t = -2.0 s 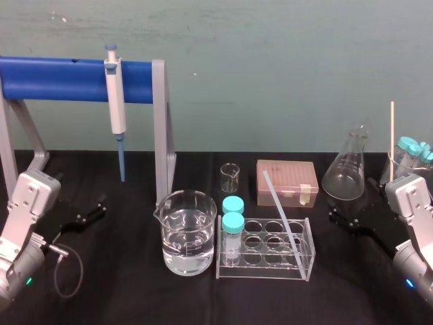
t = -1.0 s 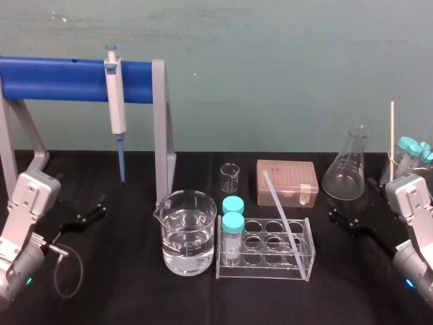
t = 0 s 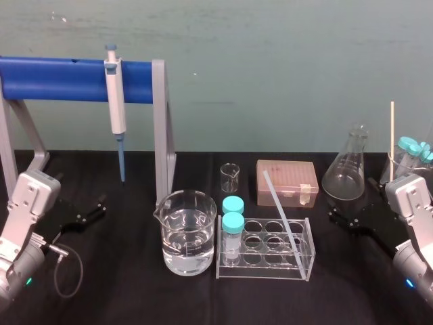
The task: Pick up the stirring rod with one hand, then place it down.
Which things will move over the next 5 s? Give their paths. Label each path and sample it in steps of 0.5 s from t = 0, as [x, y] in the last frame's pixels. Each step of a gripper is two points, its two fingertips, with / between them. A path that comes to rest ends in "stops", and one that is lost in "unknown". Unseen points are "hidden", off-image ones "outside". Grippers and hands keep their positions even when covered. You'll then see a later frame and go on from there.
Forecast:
robot's right gripper: [329, 203]/[366, 184] [329, 203]/[366, 184] [330, 198]/[367, 179] [317, 183]/[355, 161] [277, 181]/[312, 151] [259, 181]/[292, 154] [255, 182]/[285, 161] [251, 189]/[278, 173] [248, 196]/[274, 181] [253, 196]/[279, 182] [253, 196]/[279, 182]

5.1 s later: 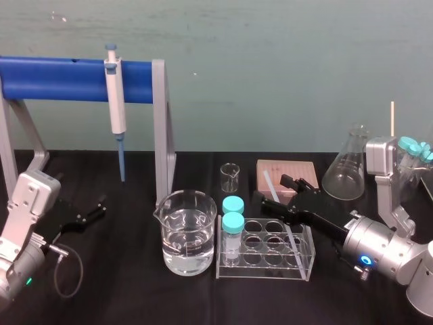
translucent white stirring rod: [285, 225] [285, 225] [285, 225] [286, 224] [289, 214] [296, 190] [303, 170] [313, 160] stops
robot's right gripper: [253, 196]/[279, 182] [254, 195]/[276, 183] [261, 192]/[271, 186] [267, 191]/[269, 189] [267, 190]/[269, 189] [275, 166]/[278, 164] [290, 131]/[294, 129] [307, 125]/[311, 123] stops

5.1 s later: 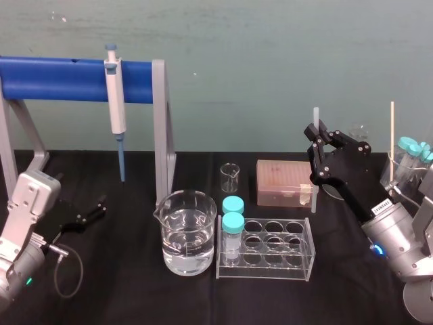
translucent white stirring rod: [315, 160] [315, 160] [315, 160] [315, 160] [315, 160] [315, 160] [309, 162] [301, 168] [295, 176] [291, 182] [291, 186]
robot's right gripper: [308, 128]/[312, 126] [308, 128]/[312, 126] [308, 128]/[312, 126] [308, 128]/[312, 126] [308, 128]/[312, 126] [308, 128]/[312, 126] [301, 131]/[304, 129] [291, 136]/[294, 134] [284, 144]/[287, 141] [281, 151]/[285, 149] [281, 154]/[284, 152]

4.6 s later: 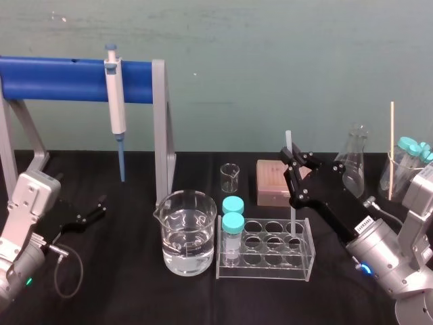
translucent white stirring rod: [291, 183] [291, 187] [293, 190] [291, 197] [289, 205] [288, 212] [286, 217] [285, 222] stops
robot's right gripper: [281, 152]/[284, 150] [281, 155]/[284, 153] [283, 158]/[286, 156] [284, 162]/[287, 160] [279, 172]/[282, 170] [276, 180]/[279, 178] [275, 182]/[277, 180] [272, 182]/[279, 178] [263, 185]/[284, 172] [266, 179]/[300, 160] [313, 168]/[352, 158]

